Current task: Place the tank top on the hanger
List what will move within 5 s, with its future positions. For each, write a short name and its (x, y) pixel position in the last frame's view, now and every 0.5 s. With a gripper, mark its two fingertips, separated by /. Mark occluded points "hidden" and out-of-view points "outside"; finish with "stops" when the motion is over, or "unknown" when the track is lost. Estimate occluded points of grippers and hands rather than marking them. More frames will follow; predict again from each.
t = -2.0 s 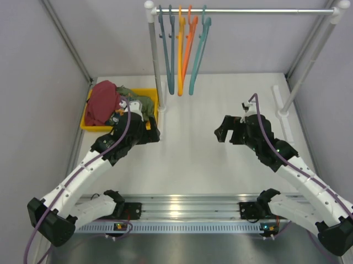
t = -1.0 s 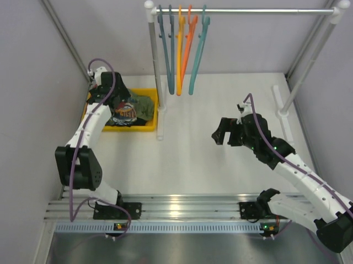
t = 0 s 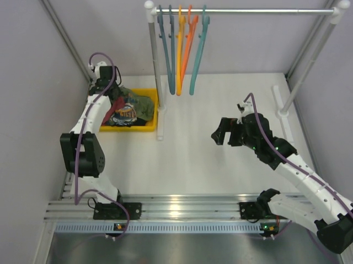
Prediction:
dark red tank top: (105, 104) (118, 113) (131, 122) (142, 136) (160, 150) (175, 160) stops
robot's left gripper: (113, 94)/(113, 94) (114, 77)/(114, 77) (102, 70)/(102, 70) (136, 110)/(136, 110) (166, 128)/(166, 128) (193, 140)/(197, 141) (159, 140)/(169, 138) (138, 159)/(147, 156) (139, 172)/(147, 168) (139, 173)/(148, 167) (144, 175)/(148, 173)
robot's right gripper: (213, 135)/(231, 135) (212, 135)/(230, 135) (211, 134)/(229, 134) (213, 134)/(231, 133) (217, 133)/(235, 132) (221, 135)/(239, 135) (196, 164)/(212, 160) (177, 181)/(187, 179) (173, 180)/(183, 178) (175, 178)/(182, 177) (185, 171)/(186, 171)

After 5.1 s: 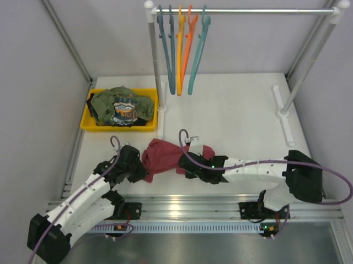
dark red tank top: (175, 157) (176, 156) (177, 153) (177, 145) (177, 151) (178, 151) (178, 151) (176, 145) (189, 127) (192, 139) (193, 149)
robot's left gripper: (145, 177)/(148, 175) (143, 181)/(152, 176) (150, 165)/(150, 165) (153, 117)/(153, 117) (156, 137)/(156, 137) (153, 140)/(153, 140) (151, 139)/(151, 139) (150, 128)/(150, 128) (145, 93)/(145, 93) (158, 124)/(158, 124) (171, 156)/(173, 155)
robot's right gripper: (186, 169)/(187, 169) (195, 164)/(196, 164) (205, 150)/(206, 150) (218, 113)/(222, 114) (189, 171)/(196, 169) (162, 174)/(172, 172) (163, 173)/(164, 173) (189, 148)/(189, 148) (233, 91)/(233, 91) (217, 125)/(217, 125) (213, 158)/(213, 158)

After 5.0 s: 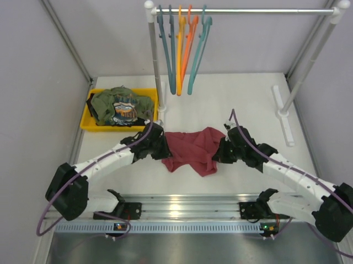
robot's left gripper: (170, 156)/(172, 156) (172, 150)/(180, 148) (169, 145)/(177, 143) (164, 142)/(172, 141) (161, 142)/(170, 141) (160, 143)/(169, 141) (160, 144)/(169, 142) stops
robot's right gripper: (214, 159)/(214, 159) (215, 152)/(218, 152) (218, 137)/(230, 139) (216, 59)/(229, 62) (200, 50)/(217, 52) (192, 57)/(210, 57) (197, 58)/(210, 57) (201, 58)/(208, 57) (201, 60)/(206, 60) (202, 62)/(204, 62) (204, 60)/(206, 60)

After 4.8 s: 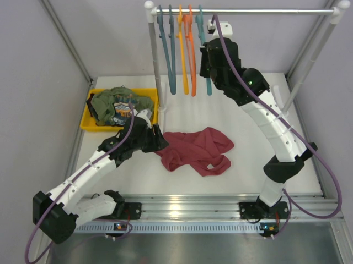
teal hanger: (205, 50) (212, 45) (216, 47) (228, 61) (229, 110) (220, 152) (213, 164) (209, 163) (203, 163) (196, 162) (189, 160)
robot's left gripper: (158, 146)/(168, 144) (158, 146)/(168, 144) (158, 147)/(168, 145) (159, 151)/(169, 149) (163, 162)/(172, 161) (164, 161)/(168, 161) (168, 156)/(168, 156) (169, 154)/(169, 154) (167, 153)/(168, 153) (168, 148)/(168, 148) (169, 149)/(170, 149)
robot's right gripper: (203, 62)/(205, 61) (209, 55)/(211, 55) (212, 58)/(214, 58) (225, 62)/(227, 62) (236, 120)/(238, 120) (229, 161)/(230, 161) (222, 172)/(223, 171) (218, 173)/(219, 173) (212, 169)/(212, 169) (206, 170)/(206, 170) (200, 169)/(200, 168)

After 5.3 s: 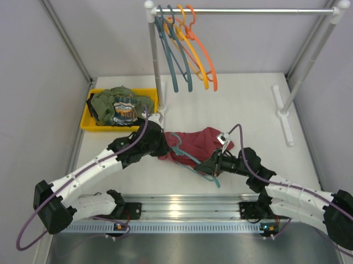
teal hanger: (184, 158) (183, 158) (183, 158) (182, 158) (182, 158) (182, 158) (181, 158) (180, 157) (178, 155) (177, 151) (178, 150)
robot's left gripper: (169, 149)/(169, 149) (162, 150)/(169, 151) (170, 144)/(180, 147) (174, 143)/(184, 146) (179, 147)/(179, 147) (177, 148)/(177, 148) (174, 146)/(174, 146) (173, 145)/(173, 145) (171, 143)/(171, 143) (170, 139)/(170, 139) (171, 139)/(171, 139)
robot's right gripper: (194, 167)/(194, 167) (193, 166)/(193, 166) (192, 166)/(193, 166) (192, 167)/(193, 166) (193, 168)/(193, 167) (196, 167)/(200, 166) (209, 161)/(218, 161) (217, 162)/(225, 163) (221, 163)/(222, 163) stops

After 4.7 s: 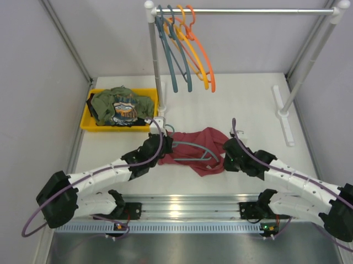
dark red tank top: (195, 150) (195, 150) (195, 150) (193, 149) (192, 149) (192, 149) (192, 147) (192, 148) (192, 149) (195, 149) (200, 142)
teal hanger: (178, 150) (178, 151) (180, 153) (181, 152) (184, 151) (186, 151) (186, 149) (187, 148) (187, 148) (196, 146) (219, 136)
robot's left gripper: (171, 138)/(171, 138) (171, 141)/(171, 141) (172, 142)/(172, 142) (175, 142)/(175, 142) (180, 141)/(180, 141) (184, 139)/(184, 139) (185, 135)/(185, 135) (187, 135)/(187, 135) (189, 134)/(189, 134) (185, 128)/(196, 133) (177, 121)/(188, 126)
robot's right gripper: (224, 165)/(224, 165) (221, 164)/(226, 164) (221, 163)/(223, 163) (214, 155)/(214, 155) (205, 147)/(205, 147) (199, 142)/(202, 142) (202, 151)/(211, 146) (201, 154)/(210, 147) (203, 152)/(204, 151) (208, 152)/(209, 152) (228, 146)/(229, 146)

